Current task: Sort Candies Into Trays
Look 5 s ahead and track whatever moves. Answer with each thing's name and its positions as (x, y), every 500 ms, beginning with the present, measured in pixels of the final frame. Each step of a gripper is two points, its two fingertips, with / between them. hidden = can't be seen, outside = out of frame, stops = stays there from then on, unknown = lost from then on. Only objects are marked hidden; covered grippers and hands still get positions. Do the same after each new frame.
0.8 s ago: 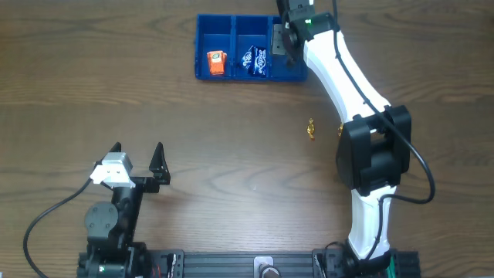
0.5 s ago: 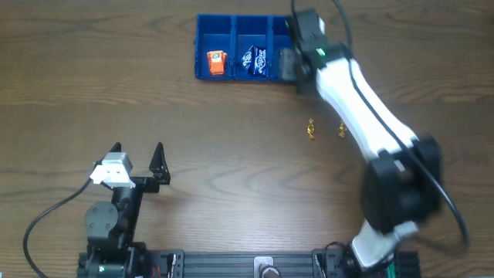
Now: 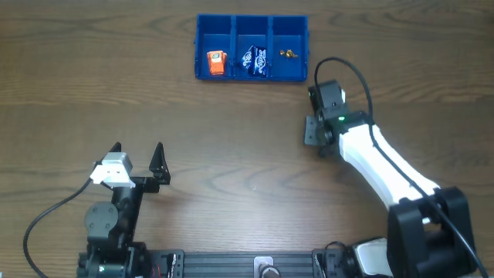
robot's right gripper: (312, 130)/(332, 132) (308, 128)/(326, 130) (305, 126)/(321, 127) (307, 126)/(317, 127) (308, 127)/(313, 128) (304, 65)/(310, 65) (292, 41)/(297, 41) (285, 40)/(301, 40) (301, 56)/(324, 57) (340, 124)/(361, 130) (337, 124)/(354, 130)

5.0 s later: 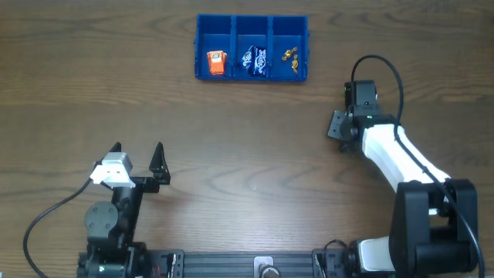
robot's right gripper: (337, 124)/(354, 130) (336, 127)/(352, 132) (341, 127)/(347, 129) (317, 109)/(323, 109) (293, 27)/(299, 27) (288, 42)/(293, 42) (279, 42)/(309, 42) (363, 84)/(409, 94) (342, 138)/(382, 140) (332, 143)/(373, 139) (332, 144)/(373, 139)

